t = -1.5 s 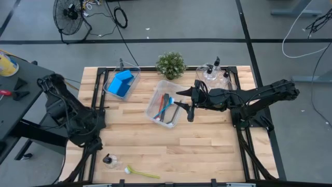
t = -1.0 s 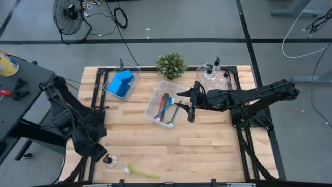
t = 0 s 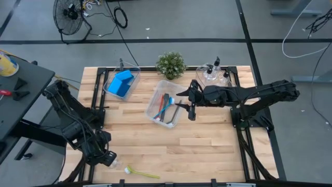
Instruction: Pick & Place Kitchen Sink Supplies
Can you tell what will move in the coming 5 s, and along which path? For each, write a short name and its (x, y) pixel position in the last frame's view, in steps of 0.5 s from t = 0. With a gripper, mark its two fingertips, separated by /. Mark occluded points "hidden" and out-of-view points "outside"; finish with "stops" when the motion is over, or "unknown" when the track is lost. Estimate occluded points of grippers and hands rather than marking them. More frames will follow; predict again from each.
robot's left gripper: (101, 160)/(105, 162) (100, 158)/(104, 160) (98, 160)/(101, 163) (98, 158)/(101, 162) (94, 157)/(101, 165) (95, 162)/(101, 170) (98, 165)/(103, 174) (99, 163)/(104, 170) (98, 161)/(106, 169) (96, 159)/(105, 167) (98, 159)/(108, 166)

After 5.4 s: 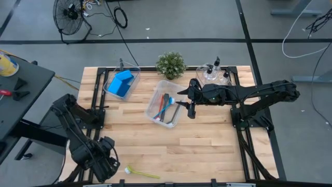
robot's left gripper: (98, 157)/(108, 164) (99, 155)/(109, 162) (105, 158)/(114, 166) (110, 164)/(118, 173) (111, 165)/(118, 174) (107, 160)/(115, 169) (103, 158)/(111, 167) (101, 159)/(110, 166) (103, 160)/(108, 164) (104, 160)/(107, 163) (103, 155)/(105, 158)
robot's right gripper: (176, 102)/(177, 93) (176, 102)/(177, 93) (176, 101)/(177, 92) (176, 100)/(177, 92) (176, 98)/(177, 90) (176, 97)/(177, 88) (176, 96)/(177, 88) stops

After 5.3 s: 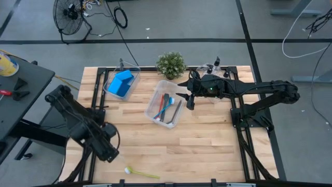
clear soap dispenser with black pump: hidden hidden (135, 135) (146, 121) (159, 101) (168, 93) (173, 91) (175, 90) stops
robot's left gripper: (104, 149)/(107, 151) (113, 136)/(115, 139) (122, 128)/(124, 131) (129, 113)/(131, 116) (141, 95)/(142, 98) (152, 85)/(154, 88) (157, 85)/(158, 88) (159, 85)/(160, 87) (162, 85)/(163, 88) stops
robot's right gripper: (176, 93)/(178, 85) (176, 93)/(178, 85) (179, 90)/(180, 82) (185, 86)/(187, 78) (186, 82)/(187, 74) (185, 84)/(188, 75) (174, 90)/(174, 79) (168, 94)/(168, 84) (164, 93)/(165, 83) (163, 91)/(163, 82) (163, 89)/(163, 84)

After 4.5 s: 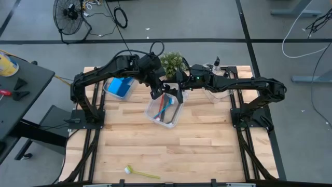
clear soap dispenser with black pump: (176, 88) (177, 88) (177, 88) (184, 84) (198, 77) (219, 77) (226, 84) (228, 87) stops
robot's left gripper: (162, 85)/(163, 87) (162, 84)/(163, 87) (162, 84)/(164, 89) (154, 82)/(159, 92) (149, 78)/(154, 88) (149, 78)/(154, 87) (150, 76)/(155, 86) (152, 73)/(157, 83) (151, 71)/(157, 81) stops
robot's right gripper: (163, 91)/(163, 82) (163, 89)/(163, 84) (163, 89)/(163, 84) (164, 89)/(164, 84) (182, 78)/(183, 73) (205, 72)/(207, 66) (211, 76)/(214, 72) (214, 83)/(216, 79) (212, 76)/(215, 73) (217, 72)/(222, 70) (219, 74)/(223, 72)

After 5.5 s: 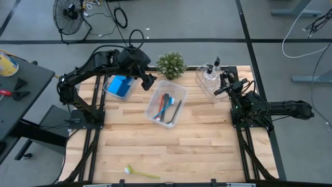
robot's left gripper: (150, 69)/(156, 79) (150, 69)/(156, 79) (150, 70)/(156, 79) (150, 71)/(157, 80) (150, 71)/(156, 80) (149, 72)/(155, 82) (146, 94)/(146, 108) (138, 120)/(133, 134) (144, 147)/(138, 161) (148, 159)/(142, 173) (143, 171)/(137, 185)
robot's right gripper: (220, 74)/(225, 72) (217, 75)/(221, 73) (215, 76)/(220, 74) (215, 76)/(222, 74) (218, 74)/(225, 70) (213, 73)/(219, 68) (206, 79)/(211, 70) (199, 84)/(204, 75) (198, 85)/(203, 76) (197, 91)/(200, 81) (197, 91)/(199, 82)

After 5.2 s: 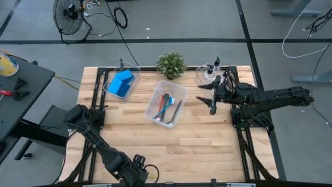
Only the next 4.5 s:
lime green dish brush: (141, 173) (141, 173) (141, 173) (141, 173) (141, 173) (141, 173) (141, 172) (141, 161) (146, 132) (157, 110)
robot's left gripper: (141, 173)/(134, 186) (140, 173)/(136, 186) (141, 170)/(137, 183) (139, 167)/(136, 179) (138, 168)/(136, 175) (137, 170)/(136, 173) (134, 174)/(134, 175) (135, 162)/(134, 164) (140, 136)/(140, 137) (151, 114)/(151, 115)
robot's right gripper: (196, 96)/(198, 86) (199, 108)/(198, 102) (207, 112)/(206, 109) (215, 102)/(214, 100) (214, 103)/(214, 101) (214, 103)/(214, 101) (213, 102)/(213, 100) stops

